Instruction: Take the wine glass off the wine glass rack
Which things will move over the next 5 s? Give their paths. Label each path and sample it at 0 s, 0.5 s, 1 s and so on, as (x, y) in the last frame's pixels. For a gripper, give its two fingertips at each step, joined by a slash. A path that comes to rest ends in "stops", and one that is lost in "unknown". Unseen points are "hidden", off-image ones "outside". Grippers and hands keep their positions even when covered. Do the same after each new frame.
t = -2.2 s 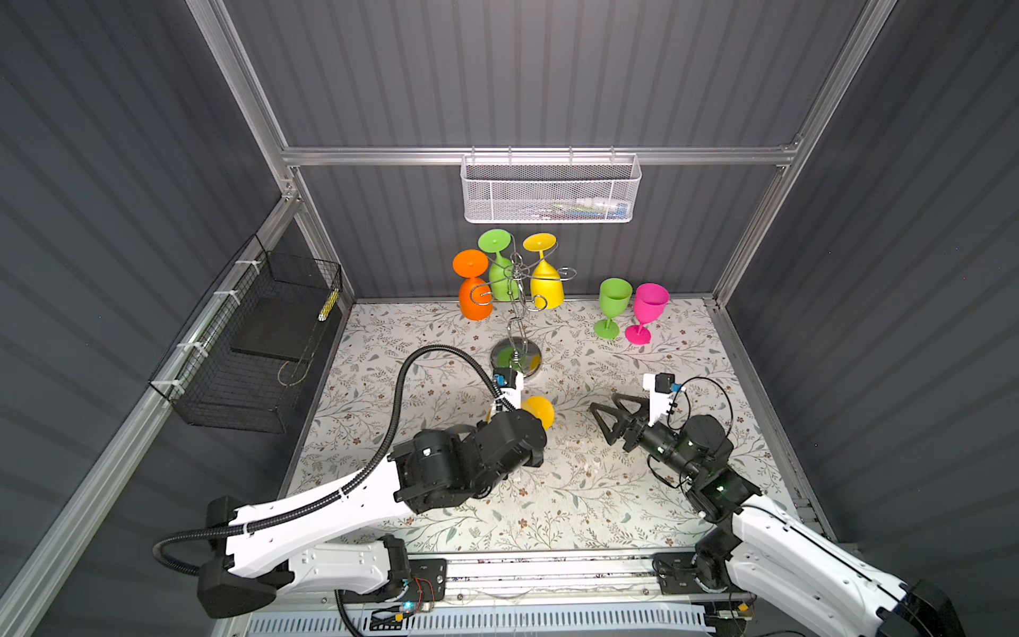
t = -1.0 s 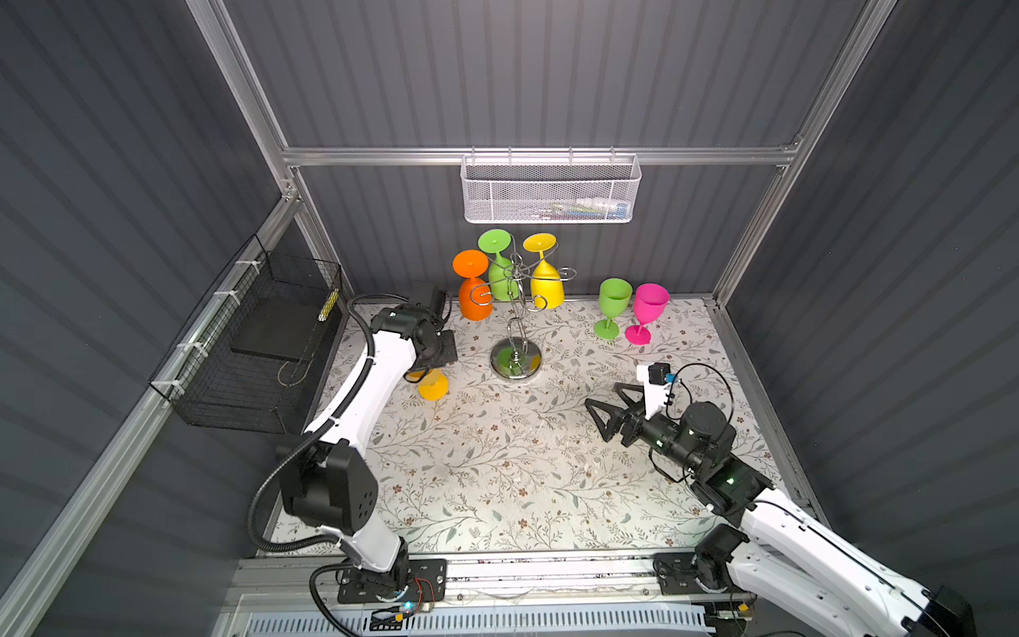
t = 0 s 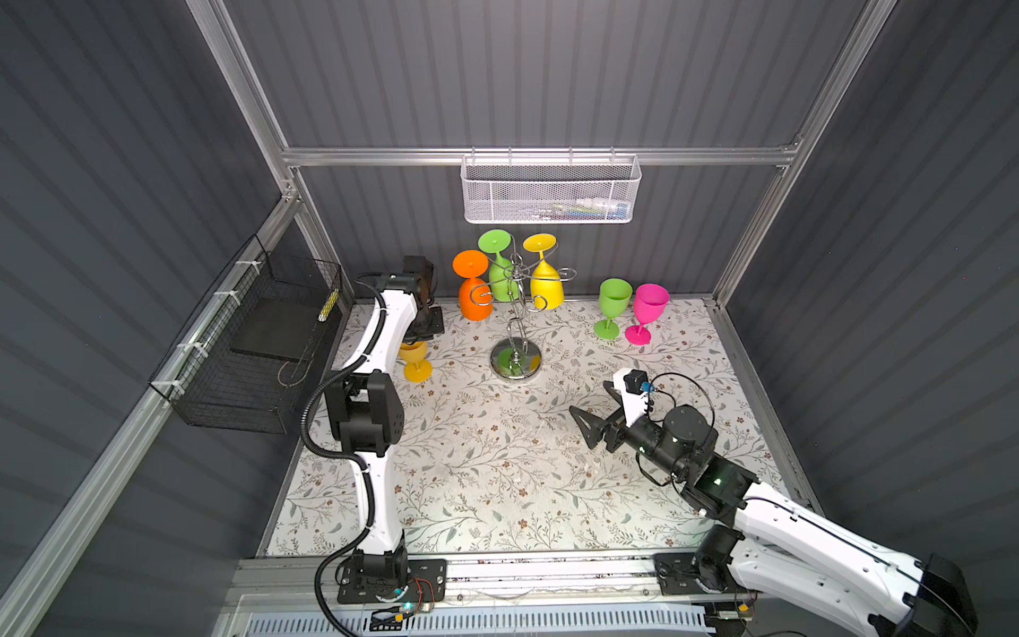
robot's left gripper: (425, 337)/(426, 337) (412, 334)/(431, 331) (406, 318)/(434, 312) (414, 293)/(439, 280) (441, 280)/(456, 262) (452, 266)/(461, 248) (449, 269)/(458, 251) (451, 267)/(459, 254) (460, 264)/(465, 254) stops

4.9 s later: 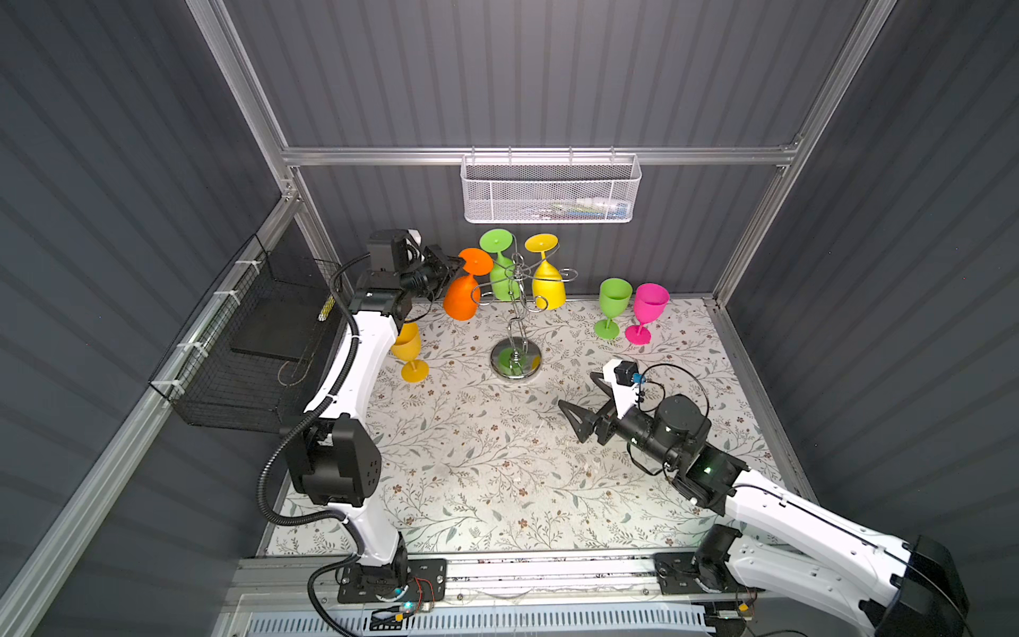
orange wine glass: (466, 285) (464, 284) (461, 284) (462, 279) (464, 274) (474, 270) (481, 287) (467, 286) (443, 303) (467, 343) (495, 388)
robot's left gripper: (464, 261)/(465, 261) (463, 260)/(464, 259) (459, 260)/(459, 259) (455, 255)/(456, 254) (459, 249)/(459, 249) (469, 245)/(469, 245) (474, 262)/(474, 261) (458, 264)/(458, 263) (437, 281)/(438, 280) (439, 331)/(440, 330) (506, 399)/(507, 399)
robot's right gripper: (559, 401)/(588, 374) (559, 401)/(588, 374) (559, 402)/(587, 375) (559, 404)/(586, 376) (559, 404)/(587, 376) (559, 404)/(587, 376) (559, 405)/(587, 376) (557, 408)/(584, 379) (555, 414)/(581, 385) (564, 399)/(592, 379) (592, 388)/(625, 393)

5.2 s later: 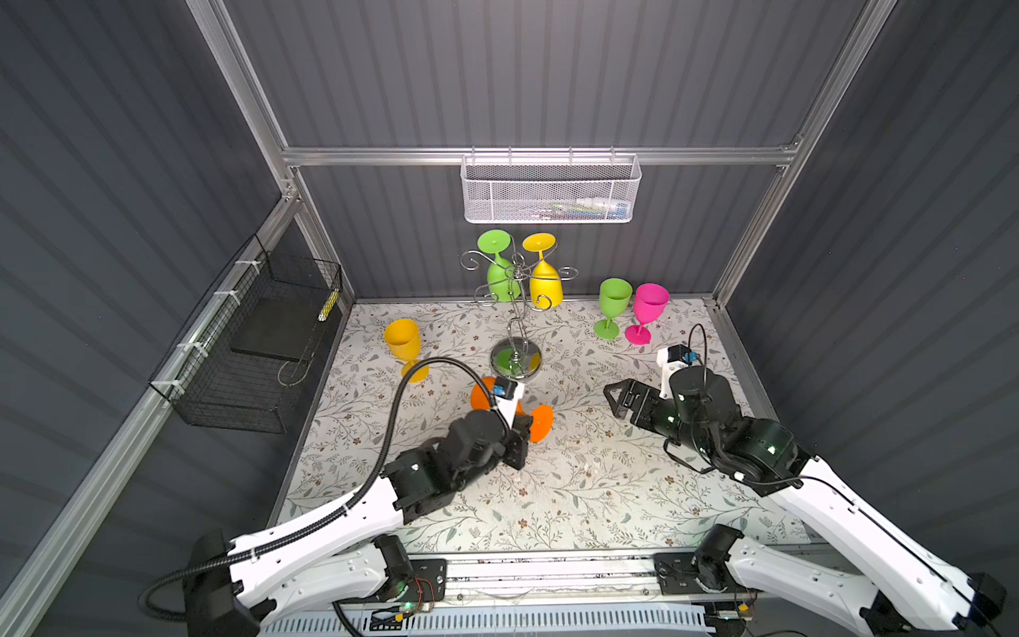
orange wine glass: (506, 406) (545, 406) (564, 401) (577, 402) (579, 404) (581, 404) (589, 401) (596, 397) (595, 399) (586, 406) (577, 407)
robot's left gripper: (531, 420)/(532, 420) (577, 438)/(578, 438) (593, 443)/(594, 444) (607, 443)/(607, 444) (613, 444)/(613, 444) (588, 422)/(618, 446) (567, 430)/(602, 458) (573, 415)/(605, 432) (562, 407)/(590, 413) (562, 406)/(580, 409) (566, 407)/(571, 408)
robot's right gripper: (605, 388)/(637, 401) (620, 400)/(641, 422) (616, 408)/(632, 428) (614, 416)/(624, 430) (615, 427)/(616, 429) (619, 426)/(619, 426) (623, 417)/(623, 417) (634, 400)/(634, 400) (632, 397)/(632, 397) (620, 401)/(621, 401) (610, 400)/(610, 400)

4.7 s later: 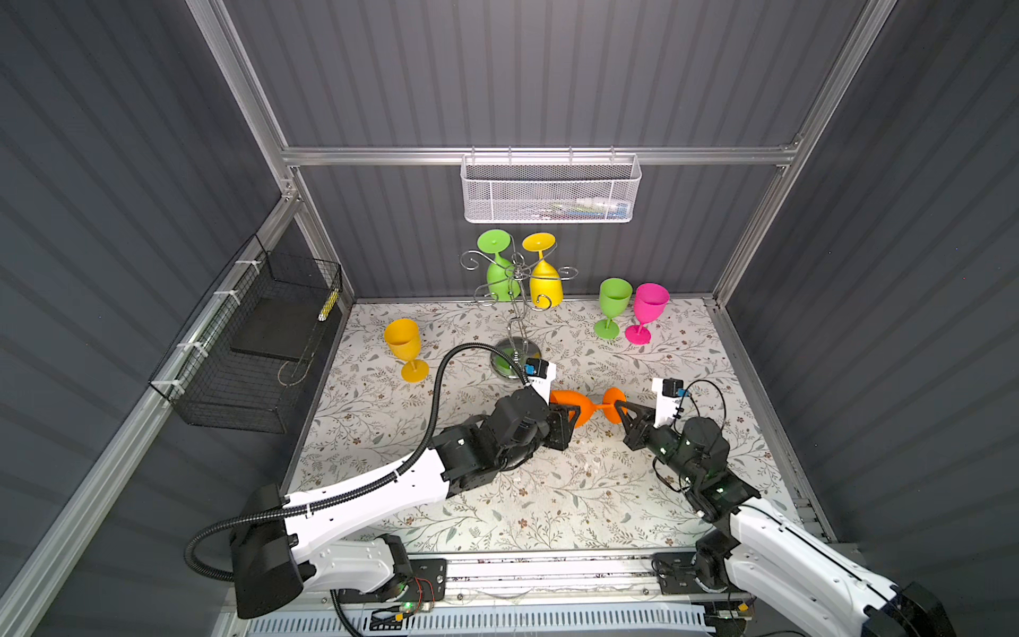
orange wine glass: (583, 408) (574, 407) (531, 405) (462, 406) (420, 403) (414, 392) stops
robot's left gripper: (564, 407)/(579, 410) (569, 407)/(571, 407) (540, 411)/(541, 411) (462, 401)/(463, 401) (431, 398)/(432, 398) (426, 379)/(427, 379) (423, 377)/(424, 377) (412, 376)/(433, 373) (399, 356)/(437, 350) (422, 333)/(464, 330) (457, 305)/(499, 308)
robot's right gripper: (617, 401)/(617, 401) (605, 401)/(605, 400) (594, 396)/(615, 389) (593, 395)/(620, 386) (580, 408)/(609, 393) (575, 410)/(605, 394) (574, 409)/(604, 393) (574, 409)/(604, 392) (573, 406)/(604, 390) (564, 342)/(598, 332) (578, 311)/(613, 310)

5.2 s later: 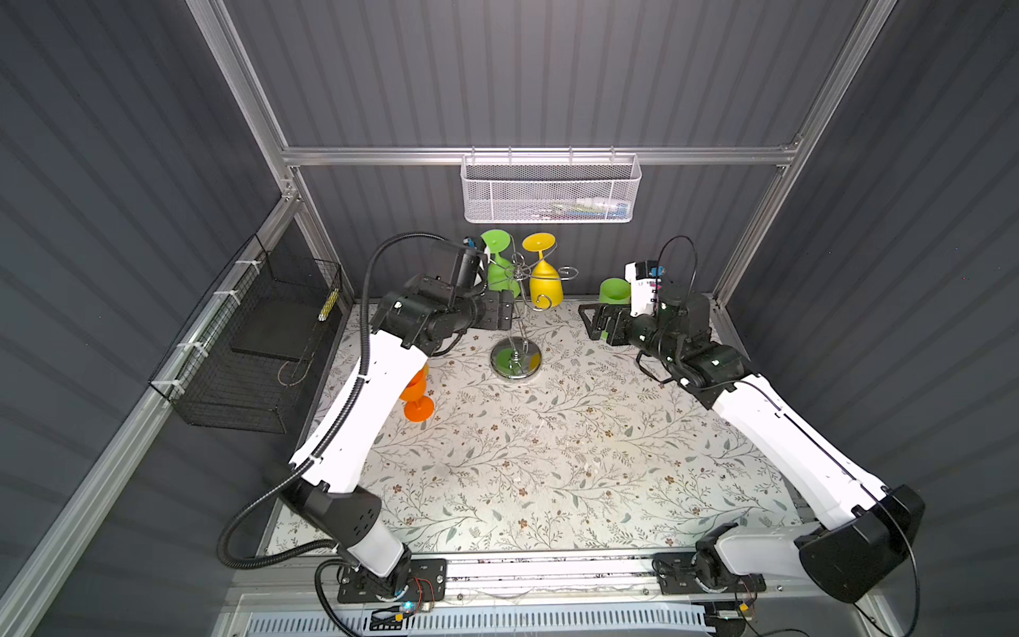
yellow wine glass: (545, 274) (545, 274) (549, 279) (549, 279) (551, 279) (553, 278) (556, 285) (553, 302) (543, 309) stops
green wine glass: (500, 268) (500, 268) (511, 264) (511, 264) (511, 264) (511, 264) (520, 266) (533, 269) stops
robot's left gripper: (469, 302)/(510, 306) (456, 304)/(496, 311) (414, 301)/(454, 302) (419, 299)/(461, 300) (482, 297)/(524, 307) (495, 295)/(535, 305) (473, 295)/(512, 304) (442, 293)/(482, 300) (422, 291)/(462, 295) (434, 287)/(479, 289) (439, 289)/(484, 296)
robot's right gripper: (579, 308)/(614, 307) (581, 307)/(615, 306) (583, 308)/(616, 306) (583, 308)/(616, 306) (589, 309)/(623, 309) (596, 313)/(631, 312) (598, 314)/(633, 314) (598, 314)/(632, 315) (593, 314)/(626, 317) (579, 289)/(597, 300) (567, 277)/(574, 290)

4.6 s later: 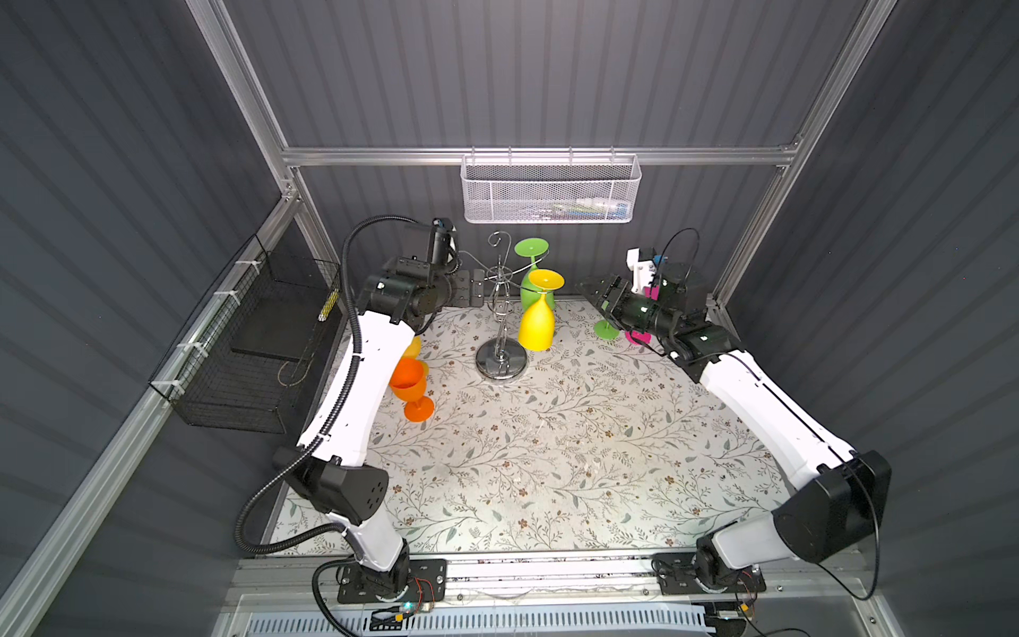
yellow wine glass: (540, 312) (540, 312) (542, 312) (536, 312) (541, 306) (551, 299) (553, 306) (543, 303) (543, 300) (559, 298) (591, 314)
robot's left gripper: (433, 282)/(479, 284) (446, 296)/(489, 305) (460, 300)/(500, 318) (468, 309)/(505, 330) stops
robot's right gripper: (576, 284)/(589, 297) (565, 275)/(570, 287) (559, 275)/(563, 285) (557, 277)/(559, 283) (557, 273)/(558, 273) (565, 266)/(565, 266) (565, 272)/(566, 272) (550, 274)/(550, 274) (548, 266)/(548, 266) (567, 263)/(568, 263) (610, 277)/(610, 278)

